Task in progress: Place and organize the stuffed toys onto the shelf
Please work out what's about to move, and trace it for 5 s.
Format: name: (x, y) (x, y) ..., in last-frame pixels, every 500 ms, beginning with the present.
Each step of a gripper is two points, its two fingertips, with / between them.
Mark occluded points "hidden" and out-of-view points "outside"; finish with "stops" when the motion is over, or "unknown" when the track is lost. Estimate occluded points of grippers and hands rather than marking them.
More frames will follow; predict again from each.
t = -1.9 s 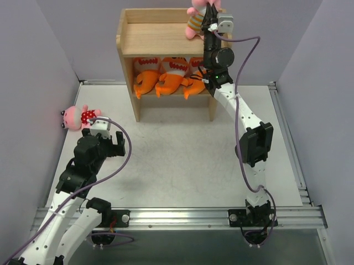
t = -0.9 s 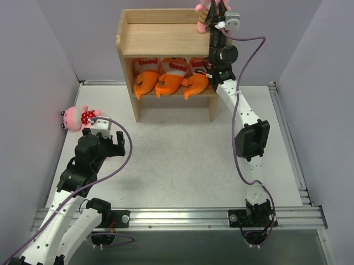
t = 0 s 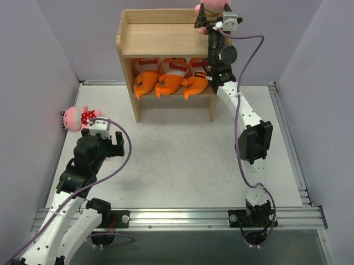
robot's left gripper: (102, 137)/(123, 139) (102, 137)/(123, 139) (102, 137)/(123, 139) (101, 137)/(123, 139) (100, 136)/(122, 138) (99, 136)/(121, 138) (99, 136)/(120, 138) (99, 137)/(120, 138) (92, 141)/(112, 135) (76, 144)/(90, 132) (83, 143)/(93, 134)
robot's right gripper: (202, 5)/(224, 5) (201, 5)/(225, 5) (200, 7)/(225, 7) (200, 9)/(225, 9) (204, 14)/(231, 14) (216, 35)/(244, 37) (235, 59)/(261, 63) (233, 92)/(258, 95) (225, 107)/(247, 109) (217, 114)/(239, 113) (216, 117)/(237, 115)

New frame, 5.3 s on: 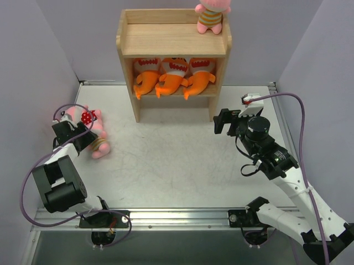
pink plush frog in striped shirt: (95, 139) (94, 138) (85, 126) (77, 82) (106, 33) (144, 16) (149, 10) (139, 8) (136, 9) (137, 11) (138, 11)
robot's left gripper: (89, 142)/(96, 135) (95, 138)/(95, 138) (81, 128)/(81, 128) (66, 80)/(66, 80) (103, 30)/(103, 30) (143, 11)/(143, 11) (147, 7)/(148, 7) (133, 1)/(134, 1) (134, 5)/(134, 5) (134, 9)/(136, 9) (132, 10)/(139, 10)
robot's right gripper: (216, 117)/(237, 115) (216, 117)/(237, 115) (216, 117)/(238, 115) (217, 117)/(238, 115) (217, 116)/(239, 115) (217, 111)/(239, 110) (216, 109)/(238, 108) (217, 109)/(239, 108) (218, 109)/(240, 108) (219, 109)/(241, 108) (221, 109)/(244, 109)

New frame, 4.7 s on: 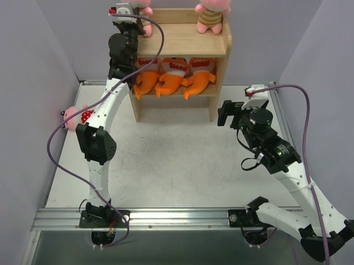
robot's left gripper: (133, 9)/(137, 9) (131, 11)/(138, 11) (130, 11)/(139, 11) (129, 14)/(142, 14) (128, 14)/(141, 14) (112, 6)/(126, 5) (115, 10)/(128, 8) (99, 6)/(110, 2) (122, 9)/(134, 7) (126, 13)/(138, 12) (134, 17)/(143, 17)

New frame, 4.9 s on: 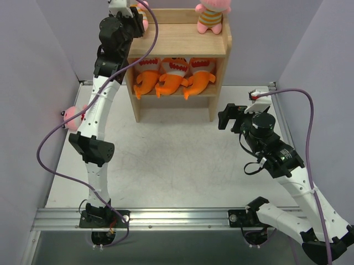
pink plush frog in striped shirt: (133, 10) (139, 11) (147, 12) (142, 12) (136, 10) stops
robot's left gripper: (133, 15)/(142, 15) (140, 24)/(148, 24) (141, 27)/(150, 28) (141, 27)/(141, 27) (137, 24)/(137, 24) (139, 23)/(139, 23) (137, 24)/(142, 23) (135, 23)/(142, 21) (133, 21)/(142, 19) (131, 19)/(143, 16) (109, 17)/(126, 13)

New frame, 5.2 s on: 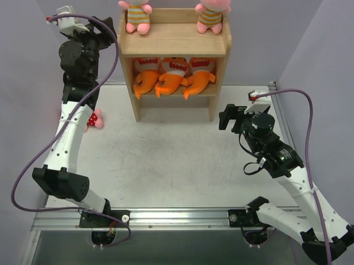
pink plush frog in red polka-dot dress: (80, 118) (80, 118) (80, 118) (80, 118) (81, 118) (82, 117) (81, 115) (93, 102) (103, 112) (114, 121) (124, 125)
robot's left gripper: (92, 23)/(110, 18) (61, 71)/(80, 60) (66, 114)/(78, 100) (65, 119)/(75, 105) (66, 125)/(73, 113) (73, 119)/(73, 119) (72, 114)/(72, 114) (81, 97)/(81, 97) (100, 115)/(101, 115) (111, 121)/(112, 121) (113, 120)/(114, 120)
robot's right gripper: (222, 113)/(243, 113) (217, 111)/(239, 111) (214, 113)/(236, 111) (212, 114)/(234, 112) (212, 114)/(233, 112) (210, 114)/(231, 111) (208, 114)/(228, 111) (194, 120)/(211, 115) (157, 143)/(172, 135) (135, 141)/(148, 132) (127, 143)/(140, 135)

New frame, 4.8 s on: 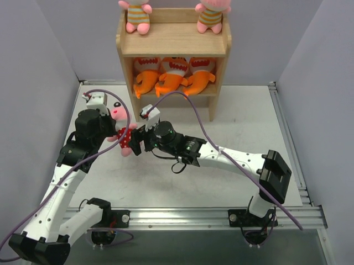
pink plush frog in red polka-dot dress: (120, 126) (129, 122) (138, 118) (145, 117) (148, 115) (150, 113) (148, 112) (148, 108) (151, 104) stops
robot's left gripper: (113, 120)/(114, 120) (115, 117)/(116, 117) (107, 117)/(127, 115) (113, 111)/(129, 108) (124, 111)/(137, 108) (132, 107)/(139, 105) (136, 105)/(136, 105) (136, 99)/(136, 99) (140, 96)/(141, 96) (142, 96)/(142, 96) (144, 97)/(144, 97)
robot's right gripper: (129, 143)/(142, 134) (132, 136)/(137, 133) (147, 133)/(148, 133) (155, 132)/(156, 132) (159, 130)/(160, 129) (158, 130)/(159, 129) (156, 134)/(162, 128) (151, 130)/(164, 122) (148, 127)/(162, 121) (146, 125)/(160, 119) (145, 125)/(157, 119)

